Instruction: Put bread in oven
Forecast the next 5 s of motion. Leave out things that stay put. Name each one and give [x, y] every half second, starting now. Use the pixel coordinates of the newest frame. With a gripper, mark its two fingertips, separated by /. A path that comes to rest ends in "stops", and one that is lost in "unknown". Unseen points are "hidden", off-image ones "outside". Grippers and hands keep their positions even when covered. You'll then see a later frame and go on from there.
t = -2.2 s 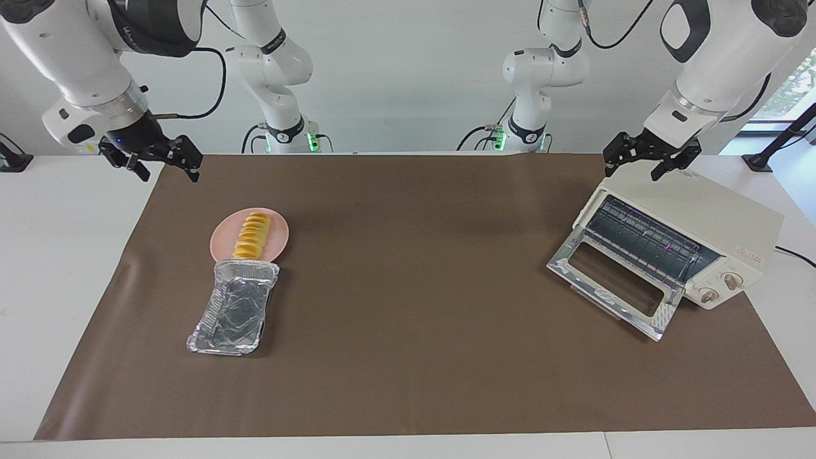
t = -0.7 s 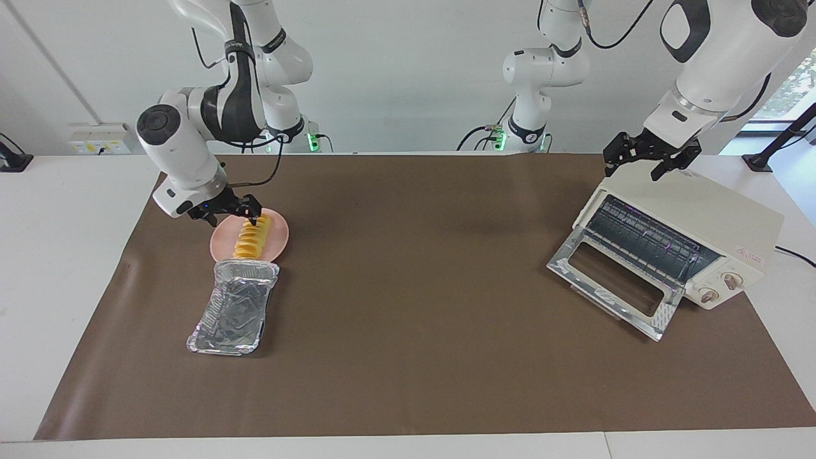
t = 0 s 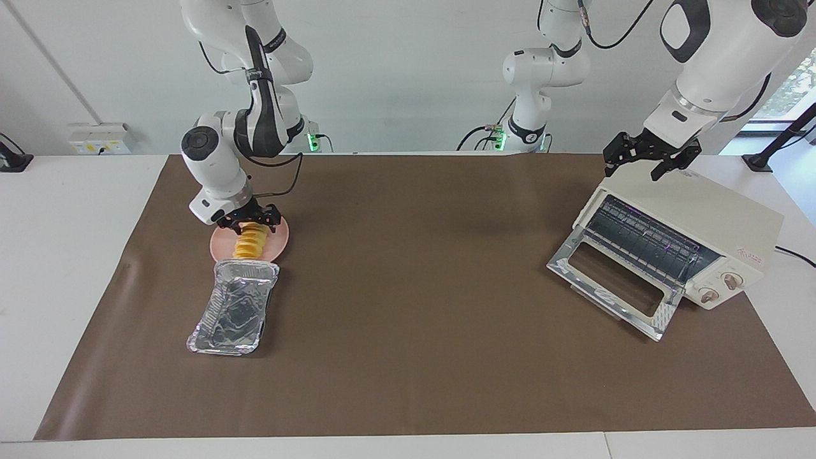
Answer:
yellow ridged bread: [252, 236] [255, 237] [259, 232] [241, 221] [224, 262] [222, 294] [230, 304] [236, 306] stops
robot's right gripper: [241, 233]/[273, 231] [253, 233]/[261, 233] [259, 223]/[262, 223] [243, 208]/[247, 207] [222, 252]/[226, 252] [221, 287]/[225, 287] [228, 298]/[234, 297] [227, 299]/[246, 297] [187, 296]/[227, 292] [188, 297]/[226, 295] [203, 296]/[227, 294]

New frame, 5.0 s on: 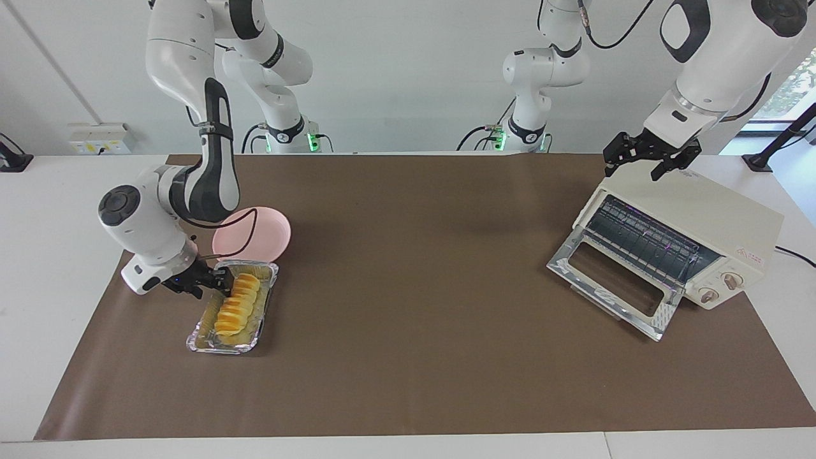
yellow ridged bread: [237, 305] [236, 305] [251, 310] [337, 299] [395, 309] [421, 312] stops
aluminium foil tray: [235, 307] [232, 307] [250, 313] [339, 301] [399, 310] [429, 311] stops
robot's left gripper: [611, 173]/[654, 176] [611, 173]/[654, 176] [611, 173]/[654, 176] [611, 173]/[654, 176] [611, 173]/[654, 176] [611, 173]/[654, 176] [611, 174]/[654, 177] [604, 181]/[648, 182] [507, 221]/[548, 218] [418, 263]/[454, 258] [408, 283]/[443, 270]
robot's right gripper: [202, 296]/[228, 294] [213, 294]/[214, 294] [232, 302]/[233, 302] [325, 289]/[325, 289] [379, 293]/[379, 293] [396, 303]/[397, 303] [384, 301]/[410, 297] [326, 281]/[369, 277] [237, 237]/[283, 237] [168, 194]/[214, 196] [163, 200]/[207, 204]

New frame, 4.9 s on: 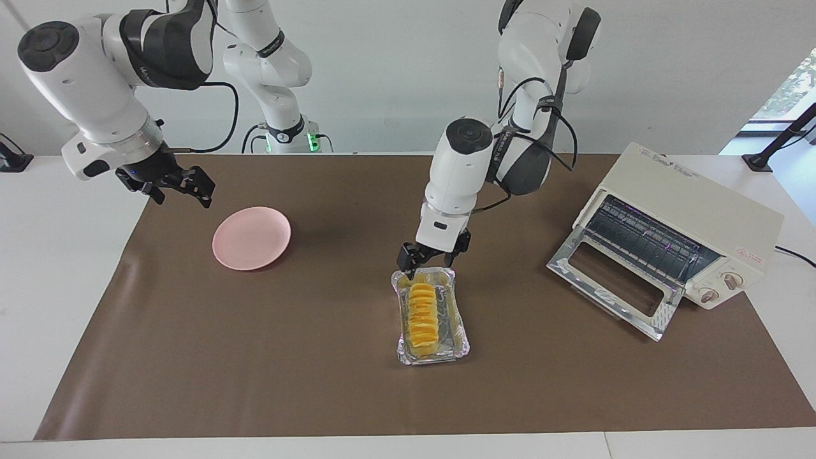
yellow ridged bread: [423, 316] [423, 316] [423, 316] [423, 316] [423, 316] [419, 315] [450, 307] [524, 290] [572, 287] [621, 274] [634, 265]
aluminium foil tray: [430, 316] [430, 316] [430, 316] [430, 316] [429, 316] [426, 316] [461, 307] [539, 287] [588, 282] [634, 270] [644, 261]
robot's left gripper: [411, 276]/[446, 264] [386, 305]/[422, 294] [375, 296]/[411, 289] [373, 292]/[408, 287] [378, 294]/[400, 291] [388, 296]/[391, 295] [408, 294]/[411, 293] [475, 284]/[477, 282] [540, 288]/[541, 286] [593, 283]/[594, 281] [597, 276]/[597, 274]
robot's right gripper: [164, 201]/[208, 205] [159, 201]/[203, 205] [157, 202]/[201, 206] [147, 201]/[190, 207] [145, 201]/[189, 205] [150, 201]/[195, 204] [158, 200]/[203, 202] [158, 200]/[203, 202] [154, 194]/[200, 196] stops

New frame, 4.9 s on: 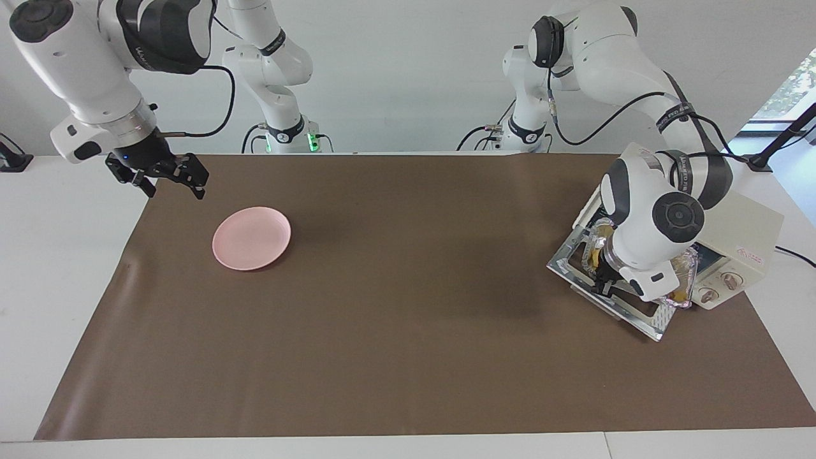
yellow ridged bread: [632, 268] [639, 256] [637, 246] stops
aluminium foil tray: [643, 264] [649, 253] [647, 245] stops
robot's left gripper: [596, 278]/[597, 276] [606, 263]/[606, 260] [607, 248]/[607, 246] [607, 242]/[608, 240] [606, 241]/[607, 239] [605, 252]/[615, 232] [614, 255]/[629, 227] [617, 255]/[635, 227] [619, 215]/[651, 197] [613, 182]/[650, 175] [615, 172]/[653, 167]

